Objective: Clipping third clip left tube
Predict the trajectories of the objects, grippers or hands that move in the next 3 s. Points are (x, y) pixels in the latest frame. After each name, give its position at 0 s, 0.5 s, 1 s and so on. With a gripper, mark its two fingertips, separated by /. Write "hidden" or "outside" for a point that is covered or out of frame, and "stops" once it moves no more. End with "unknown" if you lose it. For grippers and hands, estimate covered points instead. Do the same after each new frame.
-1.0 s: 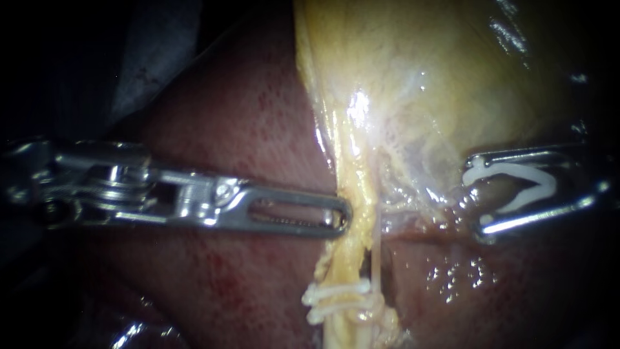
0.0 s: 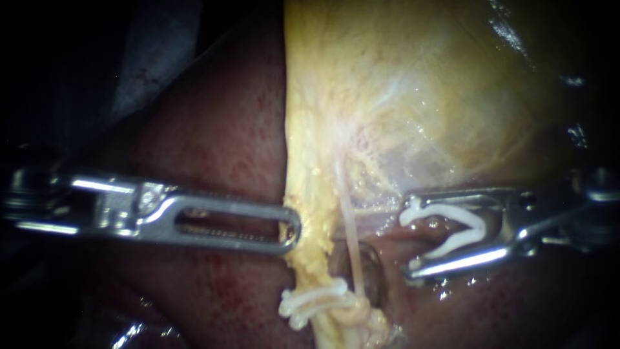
white surgical clip: (446, 233) (377, 270) (335, 279) (317, 281) (304, 280) (303, 270) (296, 264)
right gripper: (403, 202)/(407, 278) (344, 240)/(336, 312) (309, 247)/(288, 324) (289, 253)/(275, 324) (273, 258)/(265, 322) (272, 250)/(262, 308) (262, 255)/(255, 282)

